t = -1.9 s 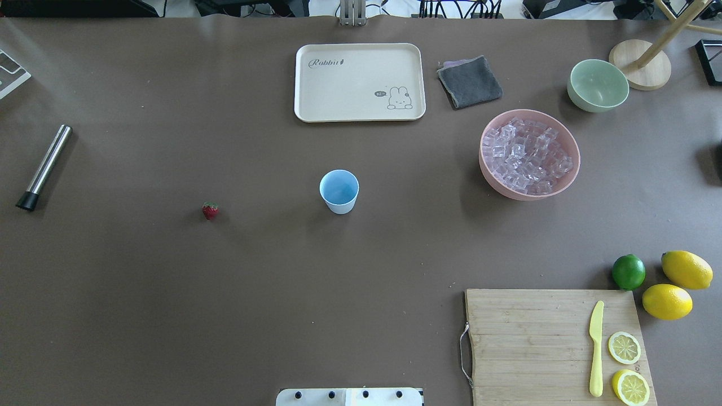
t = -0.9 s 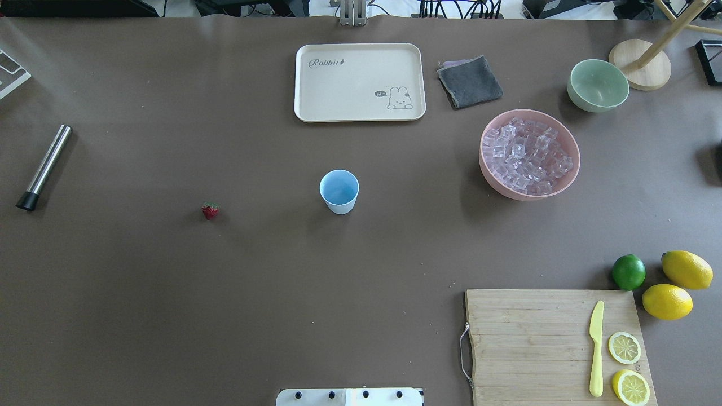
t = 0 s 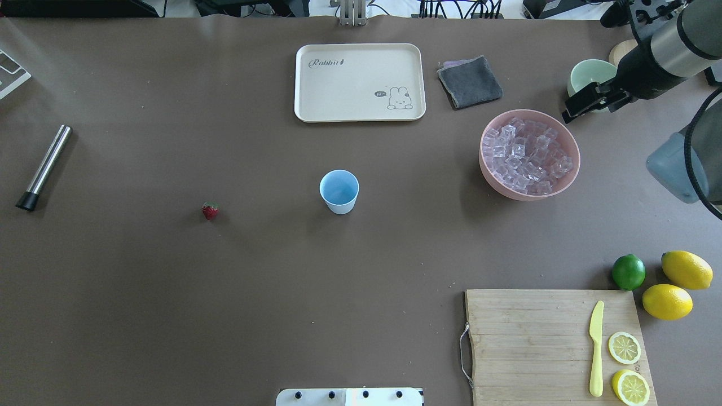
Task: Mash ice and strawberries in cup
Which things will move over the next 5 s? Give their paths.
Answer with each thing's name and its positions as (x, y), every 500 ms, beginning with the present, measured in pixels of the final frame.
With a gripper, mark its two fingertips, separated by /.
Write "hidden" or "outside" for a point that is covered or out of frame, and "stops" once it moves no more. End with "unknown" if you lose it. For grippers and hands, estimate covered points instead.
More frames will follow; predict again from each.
clear ice cube: (513, 169) (513, 169) (513, 169) (513, 169) (513, 169) (513, 169) (513, 169) (513, 169) (514, 168) (514, 164) (504, 154)
robot's right gripper: (564, 119)/(606, 108) (526, 146)/(566, 134) (506, 164)/(540, 151) (506, 169)/(538, 157) (503, 172)/(535, 160) (501, 172)/(531, 162) (500, 172)/(530, 162) (505, 169)/(528, 161) (509, 168)/(528, 162) (510, 165)/(522, 161) (503, 154)/(516, 150)

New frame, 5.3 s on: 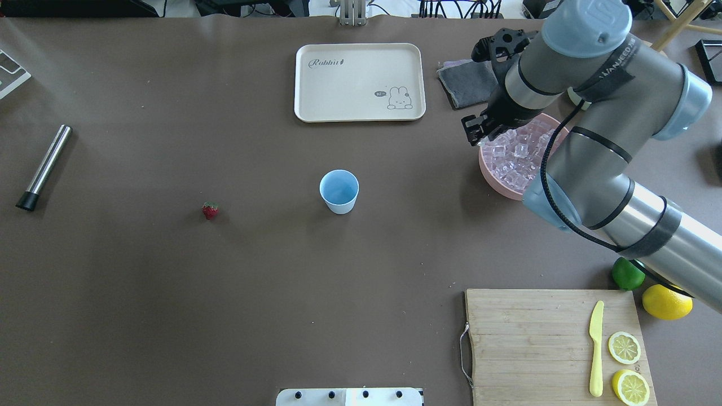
clear ice cube: (483, 140) (378, 154) (322, 171) (333, 180) (339, 190) (340, 198) stops
robot's right gripper: (470, 142)/(485, 138) (363, 152)/(380, 149) (313, 170)/(329, 167) (325, 177)/(341, 174) (333, 184)/(350, 181) (339, 158)/(377, 152) (439, 167)/(477, 153) (496, 178)/(529, 161) (510, 169)/(540, 153) (505, 171)/(532, 157) (510, 174)/(536, 160)

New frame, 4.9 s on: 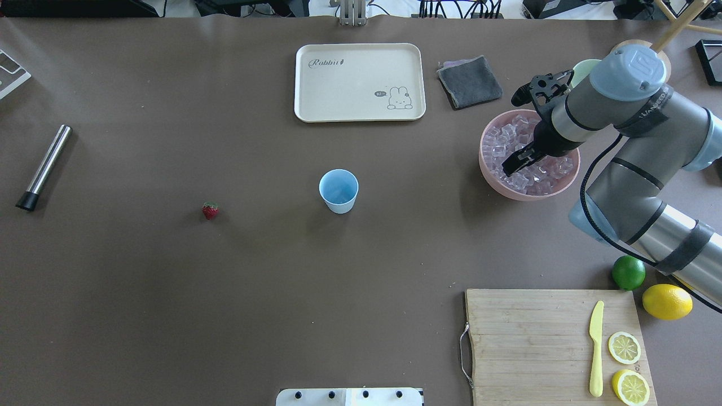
clear ice cube: (513, 182) (513, 182) (513, 182) (513, 182) (512, 183) (511, 179) (482, 155) (429, 137) (386, 141) (356, 166) (341, 180)
robot's right gripper: (507, 172)/(534, 158) (512, 177)/(537, 163) (510, 183)/(533, 170) (511, 183)/(529, 173) (511, 184)/(525, 176) (512, 181)/(521, 176) (487, 156)/(497, 152) (433, 132)/(445, 128) (366, 138)/(378, 135) (342, 171)/(353, 168) (334, 180)/(346, 176)

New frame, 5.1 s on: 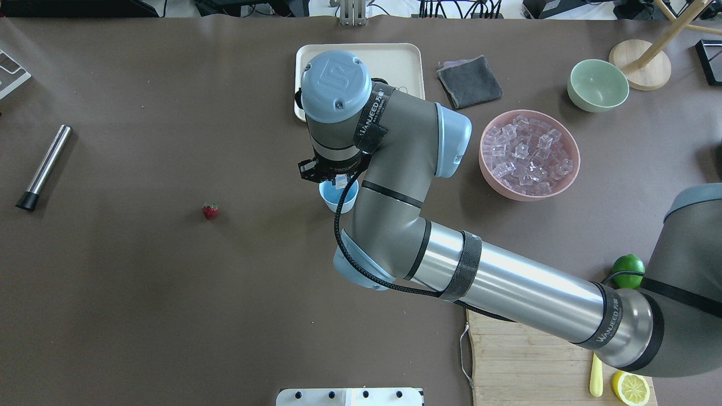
red strawberry: (210, 211) (210, 211) (210, 211) (210, 211) (210, 211) (210, 211) (210, 211) (210, 211) (214, 208) (238, 193) (276, 172)
robot's left gripper: outside outside/(0, 118) outside/(31, 102) (112, 112)/(151, 123) (205, 181)/(244, 191) (208, 194)/(246, 205) (188, 184)/(227, 194) (191, 196)/(230, 205) (198, 207)/(225, 213) (209, 204)/(224, 207) (269, 169)/(285, 170)
robot's right gripper: (334, 179)/(345, 176) (321, 178)/(352, 169) (338, 122)/(380, 116) (485, 56)/(524, 46) (675, 76)/(704, 55) outside outside outside outside outside outside

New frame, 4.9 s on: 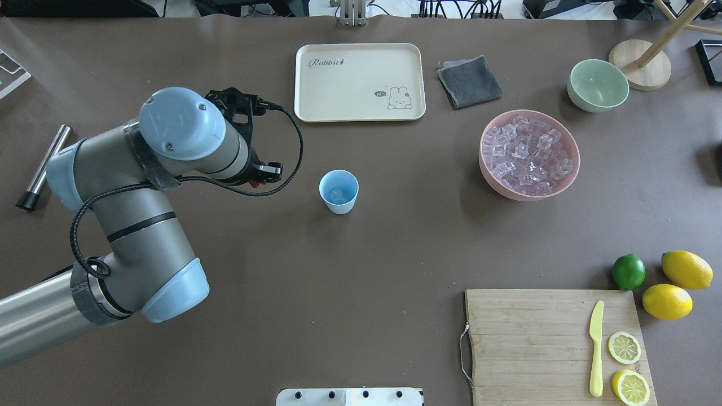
red strawberry: (255, 182) (326, 151) (344, 155) (334, 181) (336, 192) stops
robot's left gripper: (248, 178)/(265, 180) (324, 146)/(340, 147) (328, 152)/(344, 152) (328, 181)/(344, 181) (331, 190)/(350, 190) (292, 173)/(336, 172) (135, 127)/(178, 131) (13, 115)/(51, 124) (30, 127)/(66, 137) (32, 145)/(67, 155) (51, 155)/(72, 160)

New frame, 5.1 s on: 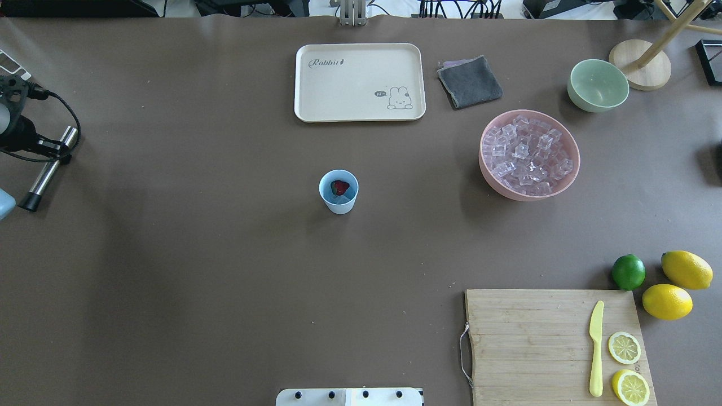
steel muddler with black tip: (50, 168) (54, 152) (93, 96) (203, 67) (307, 113) (300, 117) (297, 125) (313, 127) (320, 135) (323, 149) (325, 159)
robot's left gripper: (58, 157)/(73, 161) (64, 142)/(76, 145) (93, 78)/(107, 79) (220, 55)/(235, 52) (303, 103)/(318, 99) (289, 100)/(304, 96) (285, 109)/(300, 106) (305, 109)/(321, 105) (310, 122)/(326, 119) (317, 142)/(332, 139) (314, 138)/(329, 135)

